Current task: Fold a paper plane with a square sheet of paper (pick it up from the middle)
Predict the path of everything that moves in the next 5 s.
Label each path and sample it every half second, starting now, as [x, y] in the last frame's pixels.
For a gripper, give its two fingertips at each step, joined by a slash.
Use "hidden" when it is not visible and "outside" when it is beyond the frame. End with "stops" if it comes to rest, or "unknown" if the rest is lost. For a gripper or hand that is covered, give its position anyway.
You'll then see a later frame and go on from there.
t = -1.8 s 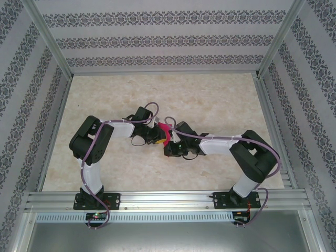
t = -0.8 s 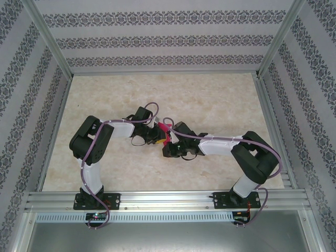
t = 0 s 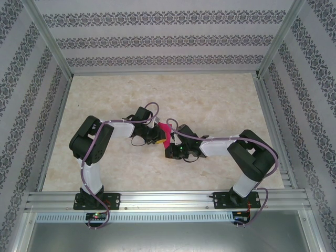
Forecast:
robot's left gripper: [164, 141]/[166, 140] [163, 140]/[165, 139] [164, 139]/[166, 138] [164, 139]/[166, 138] [164, 139]/[166, 138] [165, 135]/[167, 134] [164, 140]/[166, 140] [166, 141]/[168, 141] [165, 139]/[166, 139] [163, 136]/[165, 136] [155, 124]/[156, 124]
robot's right gripper: [165, 156]/[166, 156] [166, 157]/[167, 157] [166, 157]/[168, 158] [164, 147]/[166, 148] [165, 150]/[166, 151] [168, 154]/[169, 154] [170, 156]/[172, 156] stops

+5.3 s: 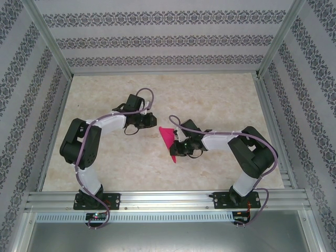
robot's left gripper: [155, 124]/[156, 124] [165, 136]/[166, 136] [165, 135]/[166, 135] [165, 135]/[166, 135] [165, 135]/[166, 135] [165, 135]/[165, 135] [160, 131]/[166, 130] [160, 130]/[173, 130] [160, 134]/[170, 136] [161, 136]/[163, 137] [170, 129]/[170, 129]
robot's right gripper: [170, 154]/[171, 155] [169, 152]/[170, 152] [165, 143]/[166, 144] [166, 153]/[167, 153] [170, 159]/[171, 159] [173, 162]/[174, 162] [177, 140]/[185, 141] [189, 133]/[201, 138] [192, 136]/[204, 141] [192, 136]/[204, 141] [194, 133]/[205, 138]

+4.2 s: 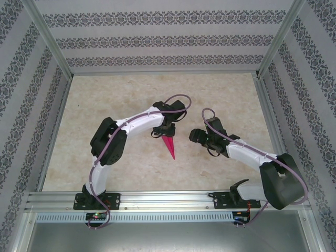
red folded paper sheet: [169, 138] [172, 138] [176, 137] [178, 137] [174, 138] [172, 138] stops
robot's left gripper: [159, 134]/[166, 135] [163, 136]/[163, 136] [172, 125]/[173, 125] [169, 134]/[169, 134] [164, 136]/[164, 136] stops
robot's right gripper: [192, 136]/[204, 141] [192, 136]/[204, 141] [194, 129]/[205, 135] [185, 131]/[191, 134] [172, 135]/[176, 136] [173, 138]/[180, 140] [171, 137]/[177, 138] [169, 140]/[176, 142] [167, 141]/[175, 142] [168, 143]/[173, 143] [170, 143]/[174, 144]

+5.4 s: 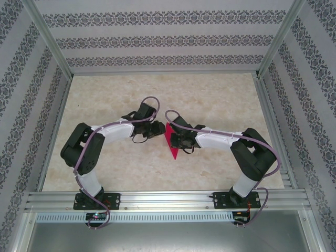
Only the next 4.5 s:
red folded paper sheet: [173, 140] [174, 140] [175, 140] [174, 137] [176, 123] [175, 119] [176, 116] stops
robot's left gripper: [158, 134]/[164, 132] [140, 130]/[152, 124] [136, 132]/[151, 125] [134, 133]/[150, 126] [131, 131]/[147, 124] [129, 132]/[146, 125] [122, 120]/[139, 114] [97, 111]/[116, 106] [90, 119]/[109, 116] [101, 117]/[119, 117]
robot's right gripper: [173, 144]/[175, 144] [176, 140]/[178, 140] [176, 143]/[180, 143] [177, 142]/[178, 142] [177, 123]/[178, 123] [176, 122]/[178, 122] [172, 111]/[183, 112] [215, 100]/[234, 106] [235, 115]/[253, 122] [228, 109]/[246, 113]

